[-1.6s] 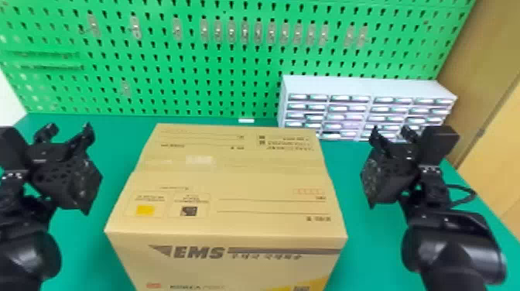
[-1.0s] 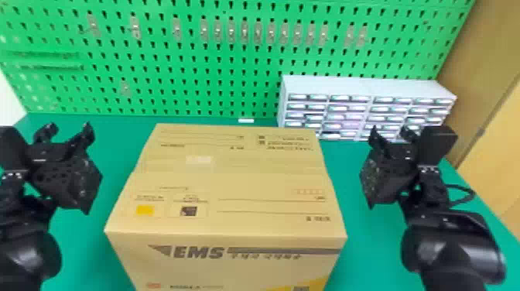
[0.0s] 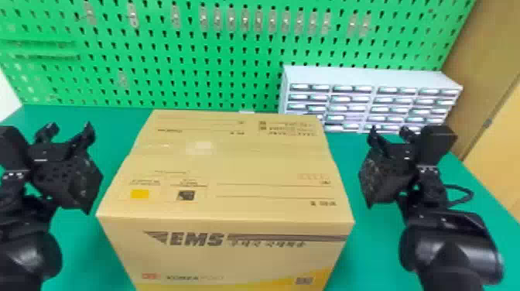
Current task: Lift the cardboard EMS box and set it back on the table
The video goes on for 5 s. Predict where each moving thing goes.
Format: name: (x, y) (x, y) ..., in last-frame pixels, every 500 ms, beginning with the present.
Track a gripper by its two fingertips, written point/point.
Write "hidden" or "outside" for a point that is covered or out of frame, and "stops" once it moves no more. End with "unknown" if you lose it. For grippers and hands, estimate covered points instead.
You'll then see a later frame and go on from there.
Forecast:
cardboard EMS box: (229, 202) (229, 197) (229, 192) (228, 187) (228, 187) (228, 187) (228, 187) (228, 187) (229, 187) (235, 186) (234, 185)
left gripper: (54, 125)/(89, 124) (53, 125)/(88, 124) (53, 125)/(87, 124) (52, 125)/(86, 124) (53, 124)/(89, 124) (54, 120)/(92, 122) (61, 119)/(98, 121) (75, 117)/(112, 120) (88, 116)/(124, 119) (95, 116)/(131, 119) (93, 113)/(130, 116)
right gripper: (373, 128)/(403, 128) (373, 127)/(403, 127) (373, 127)/(404, 127) (373, 126)/(404, 127) (372, 126)/(403, 125) (369, 126)/(401, 124) (364, 125)/(395, 123) (351, 124)/(381, 121) (341, 123)/(371, 120) stops

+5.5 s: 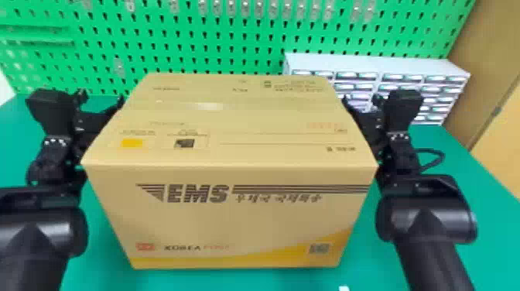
cardboard EMS box: (232, 169) (232, 151) (231, 150) (230, 149) (230, 148) (231, 155) (231, 173) (231, 185) stops
left gripper: (84, 92)/(122, 98) (74, 72)/(115, 78) (72, 70)/(113, 75) (71, 69)/(112, 73) (71, 68)/(112, 72) (75, 75)/(116, 79) (83, 92)/(120, 96) (84, 107)/(121, 109) (78, 114)/(115, 115) (58, 118)/(96, 119) (46, 120)/(85, 121)
right gripper: (344, 98)/(376, 96) (347, 77)/(381, 74) (346, 76)/(380, 72) (346, 75)/(380, 72) (346, 75)/(380, 72) (346, 82)/(379, 79) (340, 101)/(373, 98) (337, 118)/(369, 116) (346, 126)/(376, 125) (366, 132)/(397, 130) (378, 134)/(407, 132)

